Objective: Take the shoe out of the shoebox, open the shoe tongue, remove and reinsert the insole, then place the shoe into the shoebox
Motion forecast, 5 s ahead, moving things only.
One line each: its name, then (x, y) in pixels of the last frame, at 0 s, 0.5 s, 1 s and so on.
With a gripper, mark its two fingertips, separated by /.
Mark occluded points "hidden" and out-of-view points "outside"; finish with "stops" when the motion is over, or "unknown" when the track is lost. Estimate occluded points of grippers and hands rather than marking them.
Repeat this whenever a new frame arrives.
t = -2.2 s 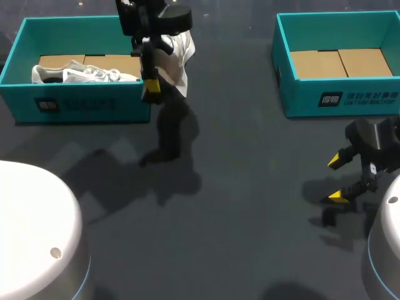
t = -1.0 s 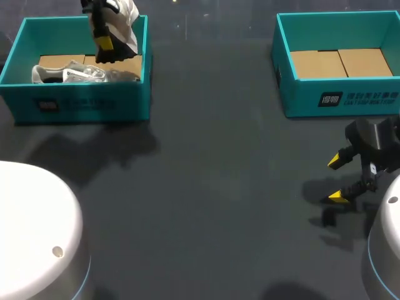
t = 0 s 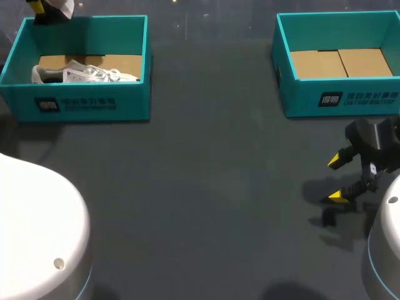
beige sneaker: (54, 0) (39, 0) (39, 0) (40, 0) (52, 1) (57, 1) (62, 9) (69, 24) (76, 39) (81, 42) (86, 45)
robot's left gripper: (41, 9)/(39, 12) (17, 5)/(13, 7) (16, 3)/(11, 5) (4, 2)/outside (2, 5)/outside (5, 6)/outside (11, 13)/(5, 13) (18, 27)/(12, 26) (26, 35)/(21, 34) (32, 39)/(27, 37) (38, 42)/(33, 41)

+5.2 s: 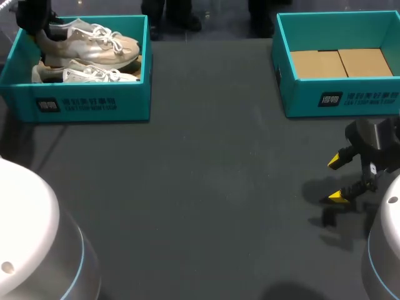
beige sneaker: (88, 46) (91, 50) (92, 52) stops
robot's left gripper: (41, 43)/(36, 42) (46, 48)/(41, 46) (48, 50)/(43, 48) (49, 51)/(44, 50) (54, 53)/(42, 51) (59, 42)/(31, 38) (47, 37)/(16, 35) (36, 49)/(3, 49) (40, 61)/(7, 62) (46, 72)/(15, 73) (50, 81)/(21, 82)

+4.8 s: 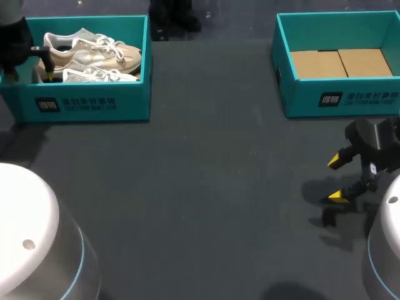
white and navy sneaker: (85, 82) (85, 82) (85, 82) (85, 80) (85, 77) (76, 62) (68, 46) (56, 21) (62, 26) (65, 41) (67, 64)
robot's left gripper: (49, 79)/(19, 80) (51, 83)/(26, 83) (51, 89)/(31, 89) (49, 89)/(30, 88) (40, 88)/(35, 88) (32, 78)/(29, 78) (19, 51)/(15, 51) (1, 25)/outside (2, 28)/outside outside outside

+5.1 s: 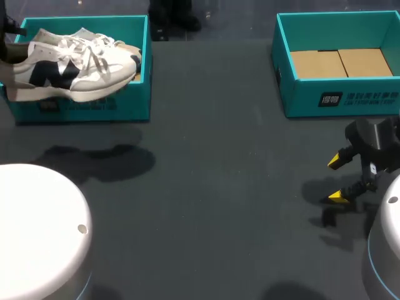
white and navy sneaker: (68, 69) (93, 116) (128, 152) (133, 154) (152, 163) (172, 167) (194, 178) (215, 189) (227, 195) (231, 196) (236, 197)
robot's left gripper: outside (23, 112)/(18, 112) (55, 140)/(50, 139) (55, 141)/(50, 140) (82, 163)/(77, 163) (97, 162)/(92, 162) (120, 170)/(115, 170) (148, 182)/(144, 182) (166, 188)/(162, 188) (173, 189)/(169, 188) (176, 188)/(172, 187)

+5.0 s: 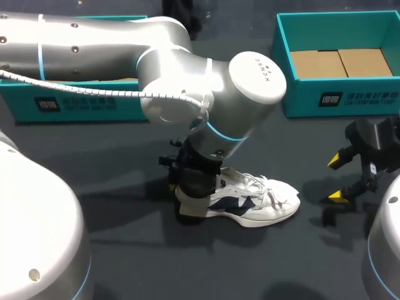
robot's left gripper: (176, 188)/(172, 187) (177, 189)/(171, 188) (195, 185)/(162, 184) (176, 179)/(139, 190) (168, 172)/(133, 189) (149, 158)/(124, 183) (139, 164)/(123, 189) (137, 169)/(124, 192) (135, 170)/(125, 195) (136, 174)/(129, 200) (137, 172)/(132, 199)

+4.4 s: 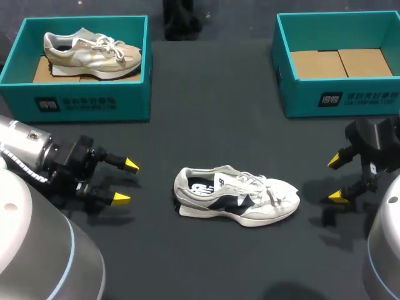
robot's left gripper: (137, 174)/(129, 200) (137, 172)/(132, 199) (136, 174)/(133, 201) (142, 174)/(139, 202) (154, 175)/(151, 203) (163, 175)/(160, 203) (173, 179)/(171, 207) (182, 181)/(180, 209) (190, 181)/(187, 209) (198, 182)/(195, 210) (205, 184)/(202, 211)

